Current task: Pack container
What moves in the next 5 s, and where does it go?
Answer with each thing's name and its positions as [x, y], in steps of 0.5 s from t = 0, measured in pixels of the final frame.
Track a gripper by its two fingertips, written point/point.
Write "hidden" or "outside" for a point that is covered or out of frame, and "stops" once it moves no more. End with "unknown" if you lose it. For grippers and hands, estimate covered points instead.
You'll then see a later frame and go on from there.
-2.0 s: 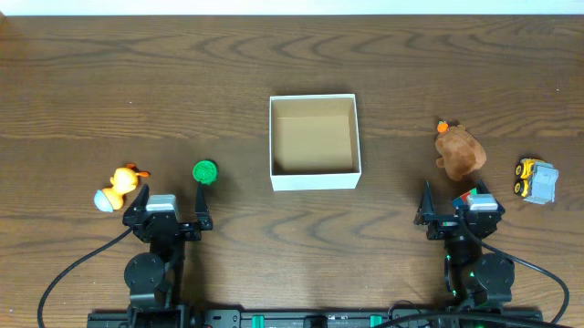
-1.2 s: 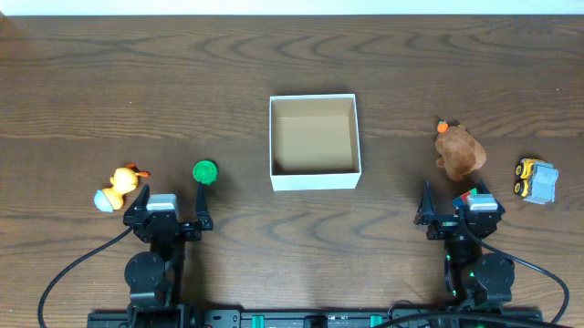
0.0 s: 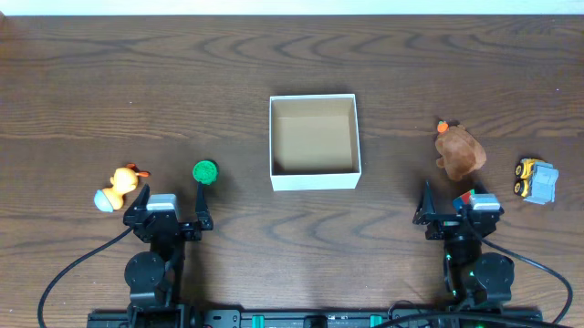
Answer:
yellow and blue toy truck: [537, 180] [537, 180] hidden [537, 180] [537, 180] [534, 180] [532, 179] [530, 176] [522, 146] [374, 97] [332, 131]
right gripper: [427, 181]/[478, 181] [451, 176]/[504, 181] [501, 172]/[542, 185] [540, 160]/[577, 178] [530, 160]/[558, 182] [529, 163]/[548, 184] [529, 163]/[545, 183] [528, 161]/[544, 180] [520, 132]/[531, 152] [372, 87]/[376, 117] [319, 128]/[344, 128]

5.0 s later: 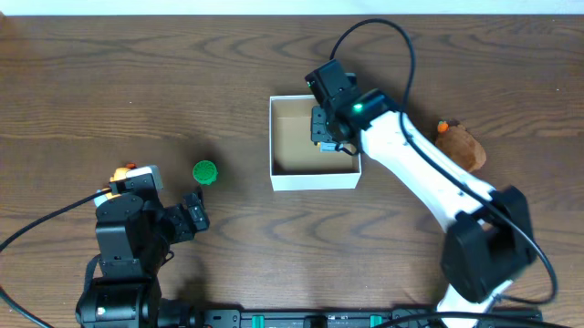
brown capybara plush: [460, 150] [460, 150] [460, 150] [460, 150] [460, 150] [460, 150] [460, 150] [460, 150] [434, 130] [402, 105] [311, 113]
right gripper: [319, 128]/[344, 128] [309, 130]/[347, 128] [306, 125]/[350, 122] [329, 135]/[362, 135] [363, 159]/[380, 164] [390, 158]/[409, 162] [414, 150]/[440, 152] [439, 142]/[472, 142] [421, 126]/[451, 124] [392, 108]/[417, 105] [304, 120]/[324, 113]

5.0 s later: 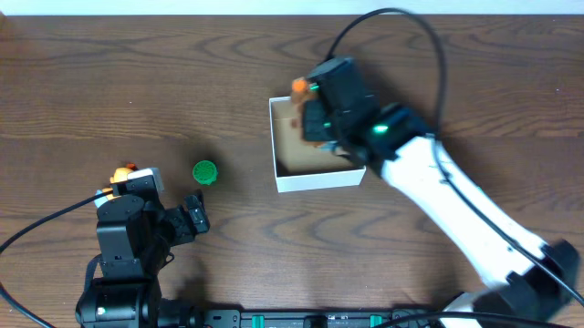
brown capybara plush: [311, 113] [297, 129] stops
right gripper: [304, 120]/[324, 113] [286, 133]/[308, 126] [274, 134]/[309, 126] [320, 128]/[358, 130] [488, 140]/[531, 197] [454, 181]/[486, 230] [450, 179]/[480, 227] [452, 184]/[477, 224] [456, 187]/[475, 219] [457, 184]/[477, 216] [424, 134]/[431, 161]

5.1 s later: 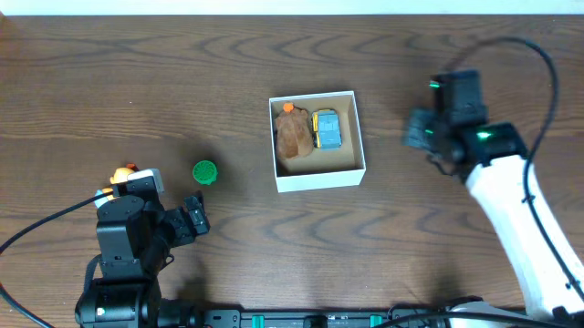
left gripper: [142, 199]/[200, 191] [142, 199]/[200, 191] [142, 199]/[200, 191] [142, 199]/[200, 191] [142, 199]/[200, 191] [142, 199]/[200, 191] [113, 161]/[158, 184] [102, 163]/[135, 187] [105, 168]/[131, 191] [110, 172]/[126, 190] [119, 159]/[142, 175]
right gripper: [416, 122]/[420, 148] [339, 133]/[341, 159] [332, 140]/[335, 166] [333, 146]/[336, 169] [328, 139]/[336, 170] [350, 87]/[354, 115] [428, 106]/[423, 135] [442, 113]/[435, 143] stops

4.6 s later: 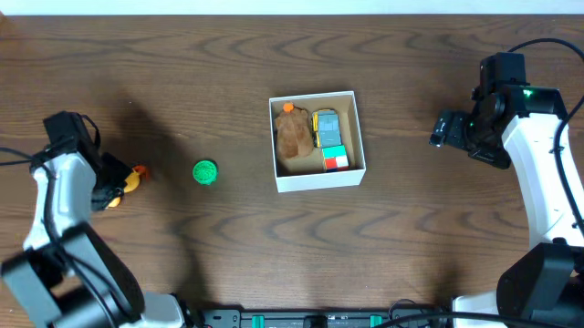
left gripper: [110, 170]/[126, 188] [121, 157]/[145, 172] [120, 156]/[147, 172] [111, 165]/[137, 182] [107, 171]/[130, 189] [109, 173]/[128, 188] [112, 171]/[128, 185] [114, 169]/[129, 182] [114, 167]/[133, 182] [111, 164]/[139, 182] [109, 168]/[136, 187]

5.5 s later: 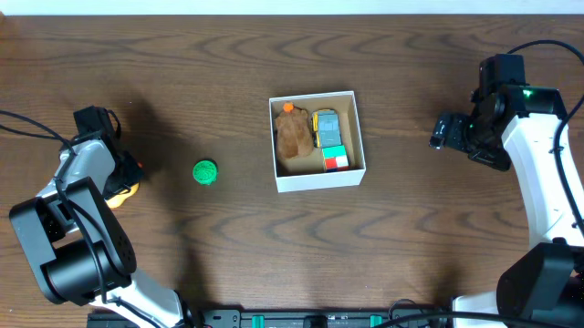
yellow duck toy with blue hat: [118, 190] [117, 187] [145, 153] [196, 135] [250, 139] [303, 143] [314, 150] [315, 158] [316, 164] stops
left gripper: [110, 173]/[129, 190] [113, 174]/[127, 188] [143, 142]/[155, 162] [192, 126]/[204, 148] [241, 132]/[256, 151] [290, 138]/[307, 154] [263, 146]/[283, 154] [217, 155]/[239, 152] [183, 165]/[208, 154] [191, 174]/[220, 165] [193, 176]/[220, 167]

